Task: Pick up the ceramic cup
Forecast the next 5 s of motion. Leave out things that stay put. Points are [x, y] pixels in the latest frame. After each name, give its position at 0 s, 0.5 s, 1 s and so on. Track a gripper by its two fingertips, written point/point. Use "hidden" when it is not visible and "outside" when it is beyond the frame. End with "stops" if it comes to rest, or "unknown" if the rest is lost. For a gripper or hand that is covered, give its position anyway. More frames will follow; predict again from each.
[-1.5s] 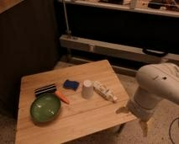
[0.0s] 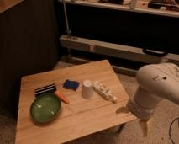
robot's right gripper: [143, 133]/[117, 113] [143, 133]/[117, 113] [143, 133]/[117, 113] [132, 118]/[108, 103] [115, 94]/[94, 85] [114, 92]/[92, 83] [111, 87]/[90, 80] [99, 77]/[79, 74] [94, 79]/[75, 78] [95, 81]/[76, 81] [96, 86]/[78, 86]

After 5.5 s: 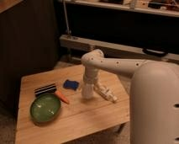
white cup: [88, 89] [88, 89] [88, 89] [88, 89] [88, 89] [86, 89] [86, 89] [84, 85] [83, 85] [84, 87] [84, 87]
robot's right gripper: [97, 90]/[79, 90] [96, 89]/[78, 90] [94, 89]/[76, 89] [93, 88]/[75, 88] [92, 87]/[76, 88] [90, 87]/[78, 87] [90, 86]/[78, 87] [89, 81]/[76, 81] [89, 81]/[76, 82] [88, 84]/[78, 85] [85, 83]/[82, 83]

